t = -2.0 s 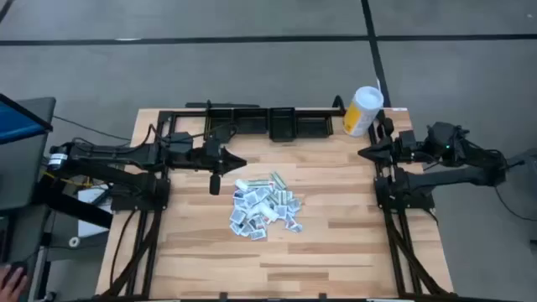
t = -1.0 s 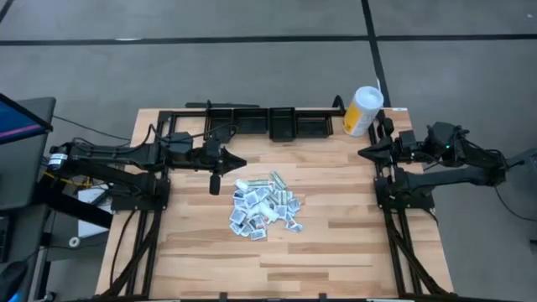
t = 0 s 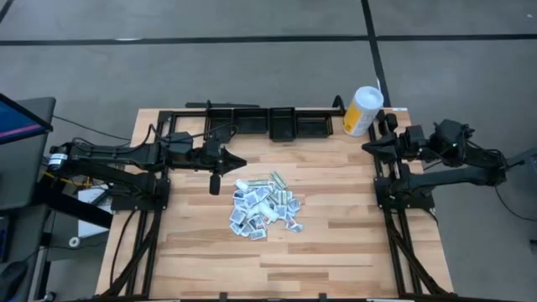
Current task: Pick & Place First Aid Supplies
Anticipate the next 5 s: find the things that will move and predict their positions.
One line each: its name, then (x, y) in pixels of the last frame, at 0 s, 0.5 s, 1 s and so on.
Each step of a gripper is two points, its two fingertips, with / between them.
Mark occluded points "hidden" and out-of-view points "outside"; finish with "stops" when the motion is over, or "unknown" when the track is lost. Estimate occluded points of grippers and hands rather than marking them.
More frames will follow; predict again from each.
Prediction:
wrapped adhesive bandage: (278, 180) (278, 180) (278, 180) (278, 180) (278, 180) (278, 180) (278, 181) (280, 181) (282, 177) (284, 167) (295, 136)
robot's left gripper: (246, 161)/(246, 163) (248, 160)/(248, 162) (236, 169)/(237, 170) (234, 181)/(234, 182) stops
robot's right gripper: (363, 146)/(362, 146) (386, 128)/(386, 127) (328, 150)/(328, 149) (302, 167)/(302, 167) (284, 168)/(285, 165) (272, 178)/(272, 171) (273, 174)/(274, 167) (278, 177)/(278, 171) (282, 169)/(282, 169) (282, 157)/(282, 157) (299, 122)/(299, 122)

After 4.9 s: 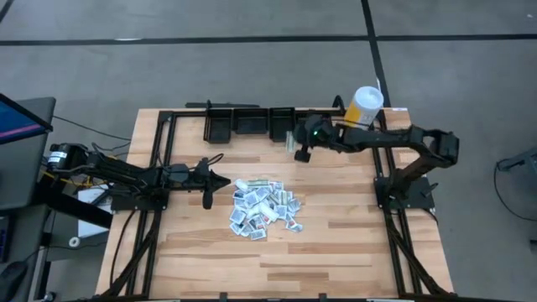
wrapped adhesive bandage: (290, 142) (311, 111) (317, 113) hidden hidden (320, 128) stops
robot's left gripper: (231, 181)/(231, 182) (231, 181)/(231, 182) (231, 181)/(231, 182) (231, 181)/(231, 182) (231, 182)/(231, 183) (231, 179)/(231, 180) (231, 179)/(232, 180) (232, 171)/(232, 172) (231, 163)/(231, 164) stops
robot's right gripper: (294, 130)/(294, 130) (318, 103)/(318, 103) (323, 106)/(324, 105) (305, 124)/(307, 119) (291, 169)/(290, 163) (292, 182)/(294, 177) (287, 195)/(291, 187) (281, 196)/(286, 188) (278, 196)/(281, 189) (279, 196)/(282, 193) (282, 195)/(283, 195)

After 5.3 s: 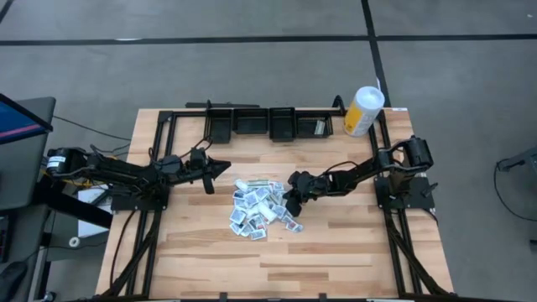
wrapped adhesive bandage: (284, 200) (286, 188) (300, 143) (310, 117) (317, 122) hidden (317, 128) stops
robot's left gripper: (231, 163)/(231, 164) (231, 161)/(231, 162) (230, 159)/(231, 160) (230, 159)/(231, 160) (229, 153)/(229, 154) (228, 158)/(228, 159) (227, 158)/(227, 159) (229, 167)/(229, 168) (236, 174)/(236, 175) (237, 175)/(237, 178) (236, 183)/(236, 189)
robot's right gripper: (283, 195)/(283, 195) (288, 176)/(288, 176) (305, 132)/(305, 132) (314, 110)/(314, 110) (310, 114)/(314, 112) (286, 148)/(288, 143) (281, 154)/(282, 149) (281, 153)/(282, 148) (282, 155)/(283, 150) stops

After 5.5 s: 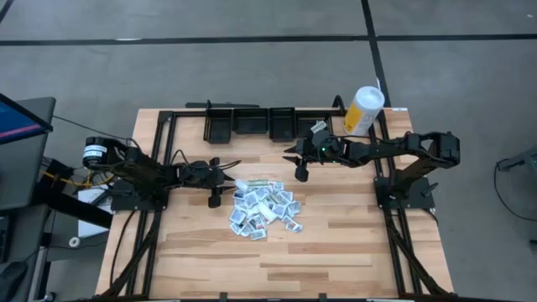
white wrapped adhesive bandage: (243, 185) (243, 185) (243, 185) (243, 185) (243, 185) (245, 181) (247, 174) (251, 169) (258, 169) (263, 169) (264, 169)
wrapped adhesive bandage: (258, 183) (258, 183) (258, 183) (258, 183) (258, 183) (259, 170) (261, 157) stops
robot's left gripper: (234, 181)/(234, 188) (235, 182)/(235, 188) (236, 181)/(236, 187) (236, 180)/(236, 187) (237, 181)/(237, 187) (237, 182)/(237, 182) (238, 179)/(238, 179) (245, 172)/(245, 172) (253, 172)/(253, 172) (258, 174)/(258, 174) (259, 174)/(259, 174)
robot's right gripper: (283, 156)/(284, 151) (283, 156)/(284, 151) (283, 156)/(284, 151) (283, 156)/(284, 151) (283, 156)/(284, 151) (283, 156)/(284, 151) (283, 156)/(284, 151) (281, 153)/(282, 148) (276, 159)/(276, 154) (275, 164)/(276, 153) (274, 165)/(275, 155)

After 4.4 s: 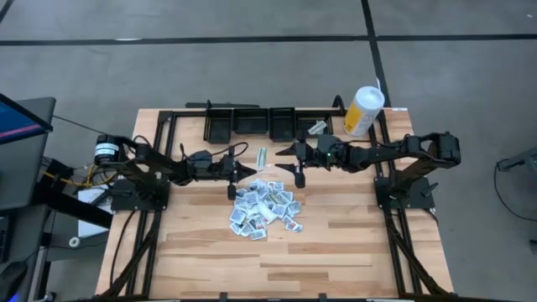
white wrapped adhesive bandage: (263, 169) (263, 169) (264, 169) (265, 169) (264, 163) (282, 138) (302, 125) (307, 125) (307, 128) stops
robot's left gripper: (257, 172)/(257, 173) (259, 174)/(259, 174) (259, 173)/(259, 173) (259, 173)/(259, 173) (257, 162)/(258, 165) (253, 163)/(255, 169) (252, 165)/(253, 170) (252, 165)/(253, 170) (252, 165)/(253, 170) (250, 160)/(252, 166) (252, 157)/(254, 162)
robot's right gripper: (275, 163)/(276, 154) (274, 164)/(275, 154) (274, 166)/(274, 158) (274, 162)/(274, 162) (274, 161)/(274, 161) (285, 138)/(285, 138) (307, 124)/(307, 124) (308, 123)/(311, 122) (307, 124)/(312, 121) (304, 123)/(309, 121) (297, 124)/(302, 121)

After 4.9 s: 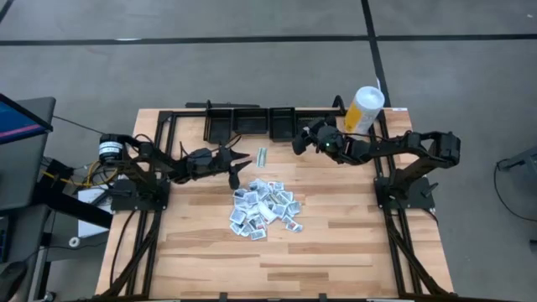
wrapped adhesive bandage: (261, 157) (261, 157) (261, 157) (262, 157) (263, 157) (265, 156) (265, 156) (266, 159) (268, 162) (272, 165) (274, 166)
robot's left gripper: (250, 156)/(252, 162) (262, 162)/(263, 167) (263, 162)/(264, 167) (261, 159)/(263, 164) (262, 160)/(264, 164) (261, 164)/(261, 165) (261, 165)/(261, 165) (262, 163)/(262, 163) (266, 171)/(266, 171) (269, 172)/(269, 172) (272, 173)/(272, 174)
robot's right gripper: (298, 124)/(303, 121) (288, 134)/(292, 129) (288, 135)/(292, 130) (288, 135)/(292, 130) (288, 135)/(292, 130) (288, 135)/(292, 130) (288, 135)/(292, 130) (288, 136)/(291, 130) (280, 164)/(280, 157) (280, 177)/(279, 170) (280, 176)/(279, 169)

